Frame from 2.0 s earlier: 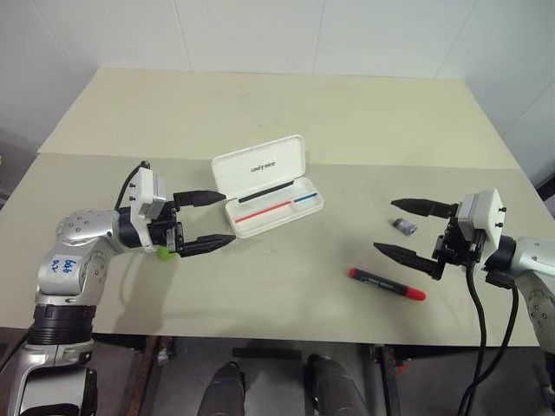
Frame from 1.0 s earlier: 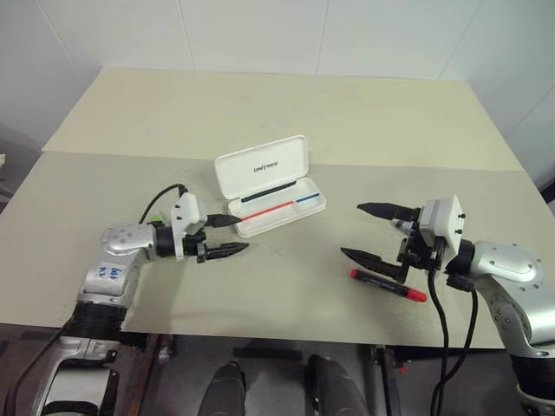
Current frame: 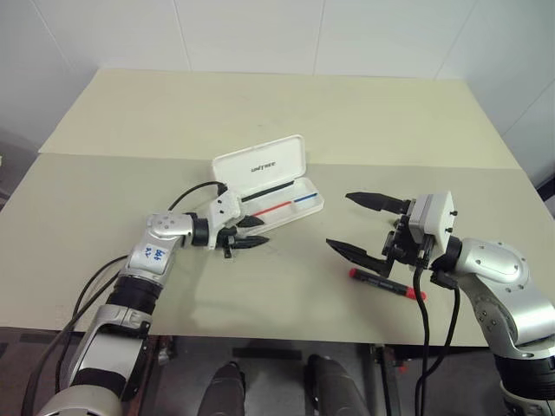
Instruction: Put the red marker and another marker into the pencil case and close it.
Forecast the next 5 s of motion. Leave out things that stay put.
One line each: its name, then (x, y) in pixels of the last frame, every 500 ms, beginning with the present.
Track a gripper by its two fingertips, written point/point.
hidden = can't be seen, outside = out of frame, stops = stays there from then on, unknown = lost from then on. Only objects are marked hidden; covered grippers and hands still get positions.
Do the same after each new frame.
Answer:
white pencil case: (267, 185) (288, 190) (301, 211) (298, 231) stops
red and black marker: (388, 284) (388, 284) (388, 284) (389, 286) (391, 292) (391, 292) (391, 291) (390, 285) (390, 279) (371, 268) (340, 254)
left gripper: (265, 223)/(270, 239) (274, 230)/(278, 239) (279, 251)/(281, 257) (277, 267)/(277, 277) (283, 265)/(280, 286) (267, 250)/(266, 282) (243, 234)/(243, 280) (238, 223)/(237, 270) (234, 213)/(232, 261) (230, 211)/(228, 259) (225, 211)/(224, 258)
right gripper: (345, 195)/(325, 239) (345, 192)/(326, 237) (347, 191)/(329, 237) (347, 190)/(328, 236) (346, 187)/(327, 233) (348, 192)/(330, 237) (371, 218)/(355, 257) (385, 246)/(373, 272) (398, 273)/(392, 286) (383, 269)/(378, 280) (354, 252)/(350, 265)

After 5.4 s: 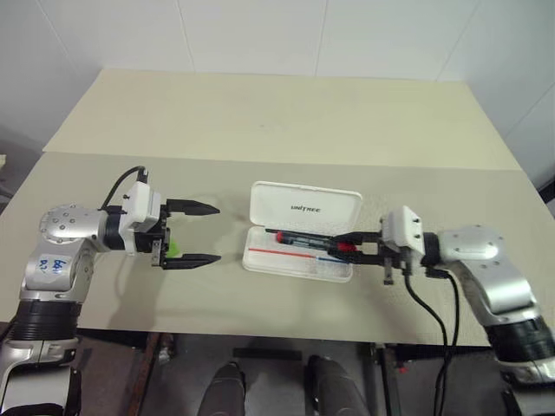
red and black marker: (316, 242) (298, 237) (288, 232) (284, 240) stops
green highlighter: (161, 236) (161, 236) (161, 236) hidden hidden (161, 236) (161, 236) (166, 225) (176, 197) (187, 170) (255, 182)
left gripper: (220, 211)/(221, 257) (223, 214)/(225, 260) (223, 212)/(225, 258) (224, 212)/(228, 258) (216, 210)/(229, 253) (156, 215)/(194, 223) (140, 232)/(182, 234) (147, 226)/(185, 230) (161, 201)/(192, 205) (176, 176)/(198, 181) (241, 183)/(253, 201)
right gripper: (330, 238)/(327, 252) (311, 233)/(308, 246) (300, 229)/(297, 241) (290, 209)/(292, 245) (312, 200)/(304, 249) (342, 180)/(331, 225) (335, 173)/(326, 219) (330, 174)/(322, 220) (339, 176)/(328, 222) (347, 179)/(334, 224) (380, 189)/(362, 233)

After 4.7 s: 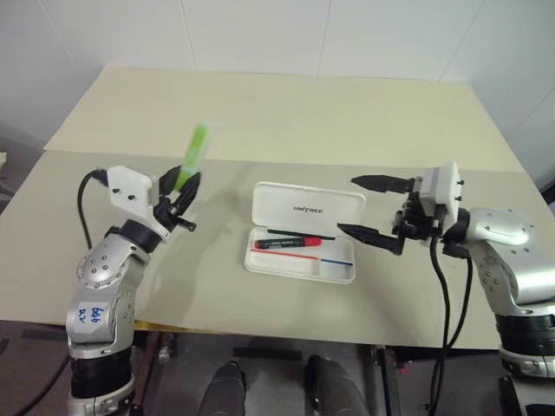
green highlighter: (192, 159) (259, 195) (271, 227) (282, 259) (284, 257) (285, 261) stops
small purple eraser: hidden (404, 226) (404, 226) (404, 226) (404, 226) (404, 226) (404, 226) (404, 226) (404, 226) (403, 225) (393, 228)
left gripper: (181, 166)/(200, 172) (247, 194)/(257, 212) (261, 222)/(266, 240) (276, 250)/(276, 268) (275, 248)/(278, 265) (280, 249)/(279, 271) (285, 235)/(280, 275) (281, 204)/(277, 249) (260, 173)/(265, 218) (255, 167)/(260, 215) (251, 169)/(255, 218)
right gripper: (350, 180)/(336, 224) (384, 188)/(364, 232) (394, 186)/(368, 231) (404, 185)/(373, 229) (403, 183)/(371, 227) (403, 181)/(369, 226) (405, 184)/(373, 226) (415, 201)/(389, 230) (414, 204)/(395, 225) (407, 211)/(393, 225) (391, 221)/(383, 230)

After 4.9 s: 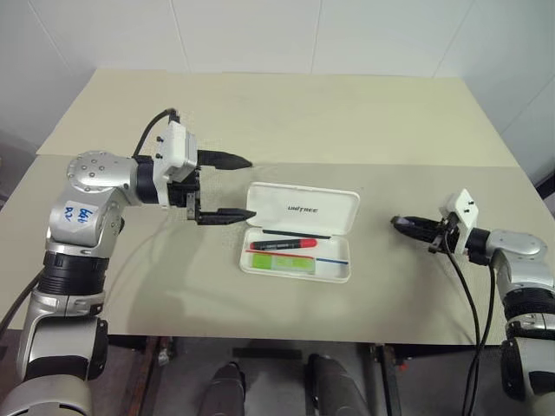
small purple eraser: (402, 224) (354, 246) (337, 270) (326, 269) (332, 264) (336, 268) stops
left gripper: (252, 164)/(257, 213) (247, 191)/(249, 237) (252, 200)/(253, 247) (253, 201)/(255, 248) (253, 200)/(254, 247) (253, 197)/(255, 244) (249, 201)/(250, 248) (240, 214)/(241, 245) (237, 220)/(237, 224) (246, 201)/(247, 206) (256, 183)/(257, 188)
right gripper: (401, 217)/(392, 224) (350, 239)/(345, 251) (334, 263)/(330, 277) (323, 261)/(317, 275) (328, 257)/(324, 270) (329, 252)/(326, 276) (346, 238)/(341, 277) (384, 224)/(373, 268) (399, 218)/(386, 260) (398, 218)/(383, 260) (396, 218)/(380, 261)

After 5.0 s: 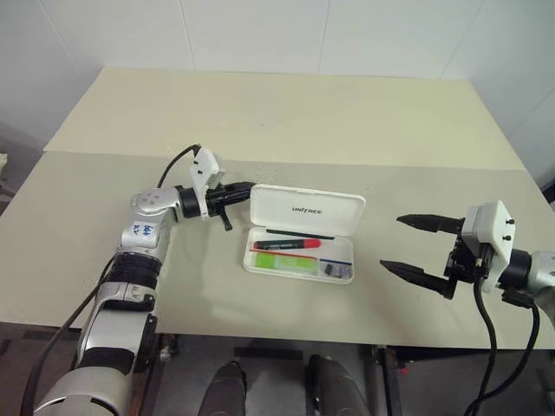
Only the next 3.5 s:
white pencil case: (304, 234) (304, 247) (301, 252) stops
left gripper: (256, 183)/(257, 188) (264, 202)/(264, 206) (276, 240)/(274, 244) (282, 250)/(280, 254) (288, 253)/(287, 258) (276, 236)/(275, 240) (244, 206)/(247, 219) (228, 202)/(238, 237)
right gripper: (396, 218)/(380, 261) (396, 219)/(378, 260) (396, 218)/(377, 257) (391, 219)/(371, 258) (385, 219)/(364, 258) (382, 218)/(361, 257) (386, 215)/(366, 253) (396, 203)/(375, 242)

